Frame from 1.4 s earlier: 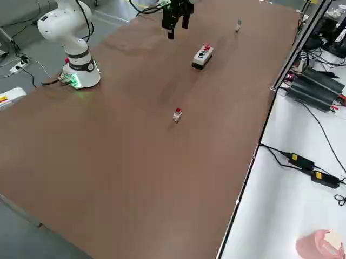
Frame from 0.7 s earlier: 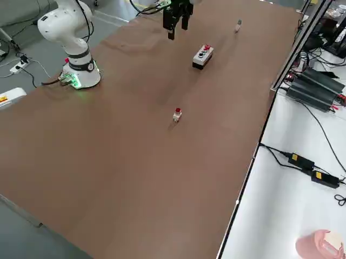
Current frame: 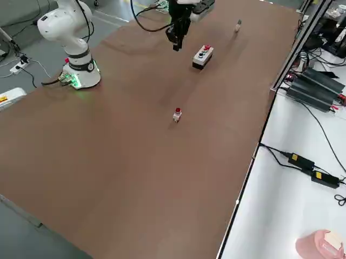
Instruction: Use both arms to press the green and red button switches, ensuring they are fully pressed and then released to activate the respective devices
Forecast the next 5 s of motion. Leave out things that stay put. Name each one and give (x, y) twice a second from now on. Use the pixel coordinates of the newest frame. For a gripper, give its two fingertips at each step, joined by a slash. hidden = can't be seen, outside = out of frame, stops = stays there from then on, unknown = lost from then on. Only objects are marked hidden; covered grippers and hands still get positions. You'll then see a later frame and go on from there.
robot's left gripper: outside outside (249, 0)/(249, 0) (244, 8)/(244, 8) (241, 14)/(241, 13) (242, 17)/(242, 17) (241, 19)/(241, 19) stops
robot's right gripper: (176, 51)/(179, 48) (182, 71)/(182, 71) (183, 84)/(183, 83) (181, 97)/(181, 97) (176, 100)/(177, 99) (178, 104)/(178, 104) (179, 107)/(179, 107) (180, 107)/(180, 107) (179, 109)/(180, 109) stops

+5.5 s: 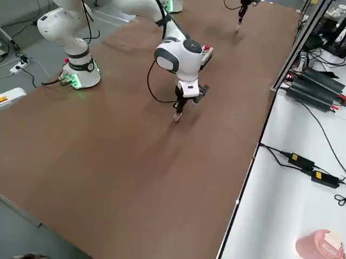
robot's left gripper: (240, 21)/(240, 21) (241, 21)/(241, 21) (240, 20)/(240, 20) (241, 18)/(241, 18) (246, 13)/(246, 13) outside outside outside outside outside outside
robot's right gripper: (180, 110)/(180, 110) (180, 110)/(180, 110) (180, 110)/(180, 110) (179, 110)/(180, 110) (179, 110)/(179, 110) (178, 109)/(178, 109) (178, 109)/(178, 109) (178, 109)/(178, 109) (178, 108)/(178, 108) (181, 105)/(181, 104) (179, 93)/(186, 86)

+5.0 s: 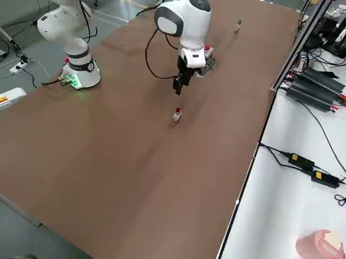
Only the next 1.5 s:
robot's right gripper: (179, 93)/(186, 86) (169, 59)/(180, 50) (169, 39)/(182, 30) (166, 22)/(181, 13)

